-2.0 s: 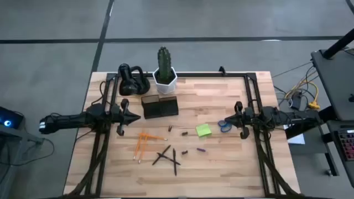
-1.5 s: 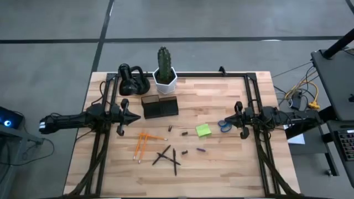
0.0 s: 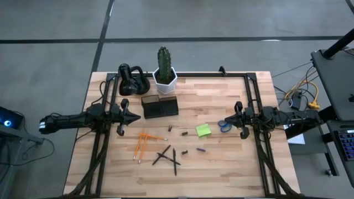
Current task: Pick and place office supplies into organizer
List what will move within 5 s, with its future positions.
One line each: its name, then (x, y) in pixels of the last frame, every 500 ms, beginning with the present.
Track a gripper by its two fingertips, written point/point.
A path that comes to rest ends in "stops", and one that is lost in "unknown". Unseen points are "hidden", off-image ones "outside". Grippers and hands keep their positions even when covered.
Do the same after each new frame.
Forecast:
robot's left gripper: (141, 118)/(141, 118) (141, 118)/(141, 118) (141, 118)/(141, 118) (141, 118)/(141, 118) (141, 118)/(141, 118) (141, 118)/(141, 118) (141, 118)/(141, 118) (141, 117)/(141, 117) (141, 117)/(141, 117) (141, 108)/(141, 108) (143, 106)/(144, 112)
robot's right gripper: (224, 120)/(224, 120) (224, 120)/(224, 120) (224, 120)/(224, 120) (224, 120)/(224, 120) (224, 120)/(224, 120) (224, 120)/(224, 120) (224, 120)/(224, 120) (224, 120)/(224, 120) (225, 117)/(225, 117) (222, 115)/(223, 111) (219, 117)/(220, 109)

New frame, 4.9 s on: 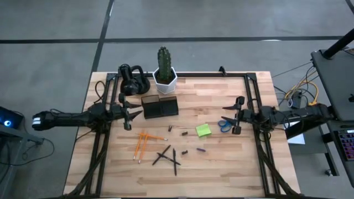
robot's left gripper: (143, 107)/(144, 111) (143, 110)/(143, 116) (144, 110)/(144, 116) (150, 111)/(149, 118) (148, 111)/(148, 117) (151, 113)/(151, 119) (153, 114)/(152, 120) stops
robot's right gripper: (220, 116)/(221, 109) (219, 117)/(220, 109) (220, 117)/(220, 109) (216, 119)/(216, 112) (208, 127)/(206, 119) (206, 136)/(204, 129) (207, 137)/(205, 130) (206, 137)/(204, 131) (206, 138)/(204, 133) stops

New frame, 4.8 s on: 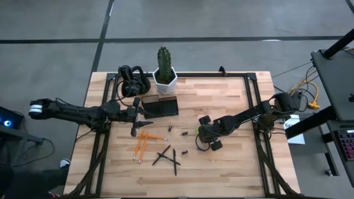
green sticky note pad: (203, 130) (202, 129) (198, 126) (184, 115) (174, 107) (170, 104) (167, 103) (169, 103) (169, 105) (168, 106) (168, 108)
robot's right gripper: (205, 137)/(203, 133) (204, 135)/(204, 135) (198, 130)/(198, 130) (181, 118)/(181, 118) (174, 113)/(174, 113) (170, 108)/(170, 108) (168, 108)/(168, 108) (170, 108)/(170, 108) (170, 109)/(170, 109) (169, 109)/(169, 108) (169, 109)/(169, 106)

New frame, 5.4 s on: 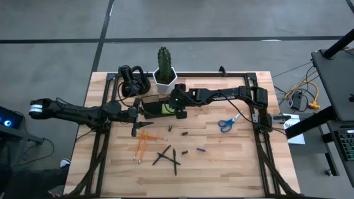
robot's right gripper: (174, 104)/(174, 100) (182, 108)/(182, 106) (190, 123)/(190, 120) (208, 125)/(208, 123) (223, 127)/(222, 122) (224, 127)/(222, 122) (225, 127)/(224, 122) (223, 128)/(222, 122) (224, 129)/(222, 124) (225, 130)/(224, 125) (224, 129)/(223, 126)

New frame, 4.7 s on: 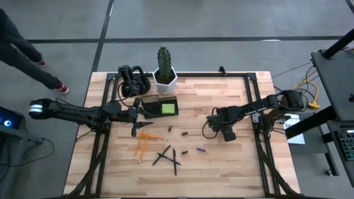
blue-handled scissors: hidden hidden hidden hidden (191, 104) (184, 102) (178, 101) (179, 101) (182, 102) stops
robot's left gripper: (154, 115)/(153, 122) (154, 115)/(153, 122) (154, 115)/(153, 122) (154, 115)/(153, 122) (154, 115)/(153, 122) (154, 115)/(153, 122) (154, 115)/(153, 122) (154, 115)/(153, 122) (154, 113)/(154, 119) (149, 105)/(151, 111) (143, 102)/(145, 108)
robot's right gripper: (224, 130)/(223, 125) (224, 128)/(223, 127) (220, 125)/(219, 124) (209, 119)/(208, 117) (193, 110)/(193, 109) (179, 103)/(180, 101) (173, 97)/(174, 95) (179, 102)/(179, 100) (182, 103)/(182, 101) stops

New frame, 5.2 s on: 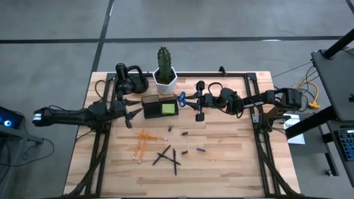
blue-handled scissors: (181, 99) (181, 99) (179, 99) (166, 98) (161, 94) (159, 92) (153, 92) (150, 93) (149, 92) (147, 95) (147, 96)
robot's left gripper: (140, 102)/(142, 108) (140, 108)/(140, 114) (137, 113)/(137, 120) stops
robot's right gripper: (182, 101)/(182, 99) (182, 100)/(182, 98) (179, 101)/(179, 99) (165, 97)/(165, 95) (160, 93)/(160, 92) (159, 90)/(159, 88) (151, 92)/(151, 91) (149, 92)/(149, 91) (148, 91)/(148, 89) (147, 94)/(147, 92) (146, 95)/(146, 94)

